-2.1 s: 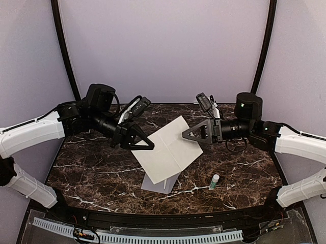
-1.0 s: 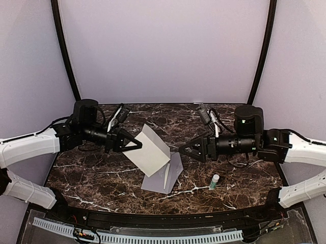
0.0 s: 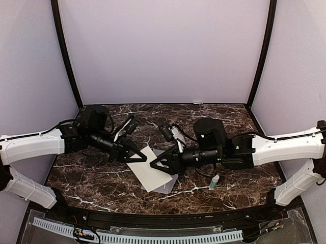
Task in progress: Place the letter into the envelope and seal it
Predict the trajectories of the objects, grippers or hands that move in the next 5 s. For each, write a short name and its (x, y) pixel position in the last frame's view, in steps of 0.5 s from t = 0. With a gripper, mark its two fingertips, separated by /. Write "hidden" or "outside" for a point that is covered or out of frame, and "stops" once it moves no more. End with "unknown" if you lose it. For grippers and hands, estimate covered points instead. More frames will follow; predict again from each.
cream paper letter: (149, 169) (149, 170) (151, 174) (150, 181) (152, 183) (154, 178) (154, 170) (152, 160) (150, 159) (156, 167) (164, 178)
robot's left gripper: (146, 159)/(146, 159) (146, 161)/(146, 161) (141, 141)/(140, 153) (151, 162)/(148, 171) (149, 168)/(149, 168) (152, 163)/(152, 163) (148, 157)/(148, 157) (141, 146)/(141, 146) (140, 145)/(140, 145) (135, 135)/(139, 137) (149, 154)/(153, 163)
robot's right gripper: (151, 165)/(154, 161) (153, 166)/(153, 166) (154, 172)/(154, 172) (154, 177)/(154, 177) (154, 179)/(154, 179) (157, 174)/(163, 164) (180, 154)/(186, 148) (175, 159)/(179, 156) (166, 154)/(166, 153) (169, 152)/(169, 152) (175, 169)/(175, 169)

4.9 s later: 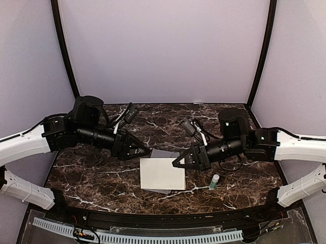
cream paper letter: (162, 174) (166, 183) (166, 184) (165, 186) (166, 177) (166, 157) (163, 134) (161, 131) (159, 131) (162, 132) (174, 138)
robot's left gripper: (144, 145)/(149, 152) (158, 168)/(160, 177) (163, 174)/(164, 180) (165, 176)/(165, 179) (167, 175)/(167, 176) (162, 143)/(162, 143) (156, 127)/(157, 127) (154, 125)/(154, 125) (152, 126)/(152, 126) (148, 131)/(150, 127) (131, 141)/(141, 138)
robot's right gripper: (173, 164)/(173, 164) (176, 173)/(176, 173) (175, 174)/(176, 174) (175, 175)/(175, 175) (177, 168)/(180, 164) (190, 146)/(195, 148) (179, 144)/(181, 147) (171, 137)/(172, 139) (166, 134)/(166, 134) (165, 134)/(165, 134) (183, 137)/(183, 137)

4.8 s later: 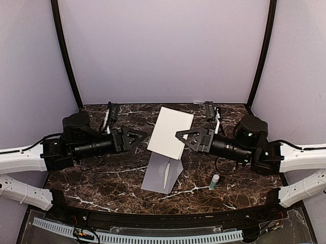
cream paper letter: (170, 133) (183, 151) (182, 162) (182, 172) (180, 174) (177, 173) (175, 172) (173, 172) (172, 171) (174, 171) (176, 171)
grey envelope: (162, 171) (162, 171) (162, 171) (162, 171) (162, 171) (162, 171) (163, 171) (163, 172) (165, 172) (168, 173) (170, 173)
robot's left gripper: (138, 137)/(146, 134) (127, 150)/(138, 151) (137, 152)/(146, 154) (143, 155)/(152, 157) (144, 161)/(152, 163) (148, 163)/(154, 164) (149, 163)/(154, 164) (150, 163)/(155, 164) (151, 164)/(156, 165) (152, 166)/(157, 166) (152, 165)/(158, 166)
robot's right gripper: (177, 134)/(177, 134) (188, 151)/(189, 151) (187, 161)/(187, 161) (186, 171)/(187, 171) (187, 173)/(187, 173) (185, 171)/(185, 171) (182, 171)/(182, 171) (180, 170)/(180, 170) (177, 169)/(177, 169) (174, 168)/(178, 169) (181, 162)/(190, 165)

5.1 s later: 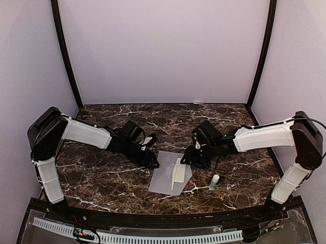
robot's left gripper: (152, 165)/(159, 166) (153, 167)/(159, 167) (154, 168)/(159, 168) (154, 168)/(159, 169) (155, 169)/(159, 169) (154, 169)/(160, 169) (153, 170)/(158, 171) (154, 173)/(159, 174) stops
robot's right gripper: (181, 162)/(191, 165) (182, 169)/(189, 171) (180, 169)/(185, 170) (176, 169)/(180, 170) (174, 170)/(178, 171) (177, 173)/(183, 174) (178, 177)/(184, 178) (176, 177)/(181, 178) (174, 176)/(177, 177) (172, 176)/(177, 177) (181, 178)/(185, 179)

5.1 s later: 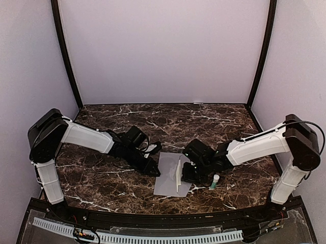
green and white glue stick: (214, 182) (214, 182) (214, 182) (214, 182) (214, 182) (214, 182) (214, 182) (213, 182) (211, 181) (201, 171) (192, 161)
robot's left gripper: (155, 174)/(159, 175) (155, 174)/(159, 175) (155, 175)/(159, 176) (156, 175)/(159, 176) (141, 150)/(150, 152) (109, 132)/(123, 128) (109, 140)/(122, 132) (110, 136)/(124, 127) (109, 135)/(123, 127) (136, 138)/(147, 137) (163, 153)/(166, 162)
robot's right gripper: (182, 179)/(186, 180) (180, 180)/(181, 180) (178, 180)/(178, 180) (177, 179)/(177, 179) (179, 165)/(187, 166) (206, 158)/(225, 157) (211, 179)/(226, 175) (210, 182)/(218, 179) (211, 180)/(215, 179) (200, 162)/(203, 162) (190, 159)/(192, 158)

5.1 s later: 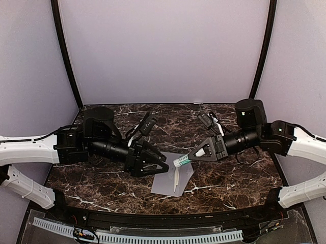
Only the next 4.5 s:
green and white glue stick: (189, 158) (183, 160) (177, 163) (172, 166) (167, 164) (164, 160) (164, 161) (164, 166) (162, 173) (162, 170)
robot's left gripper: (165, 159)/(167, 169) (168, 165)/(170, 175) (170, 167)/(172, 173) (171, 170)/(172, 173) (165, 169)/(167, 171) (164, 167)/(166, 169) (165, 168)/(165, 170) (164, 169)/(165, 172) (167, 168)/(168, 170) (167, 170)/(168, 172)
robot's right gripper: (189, 157)/(190, 157) (177, 163)/(178, 163) (174, 164)/(175, 164) (173, 166)/(174, 166) (178, 152)/(180, 154) (173, 156)/(174, 157) (172, 155)/(173, 157) (171, 156)/(172, 157) (168, 164)/(169, 165) (167, 161)/(169, 162)

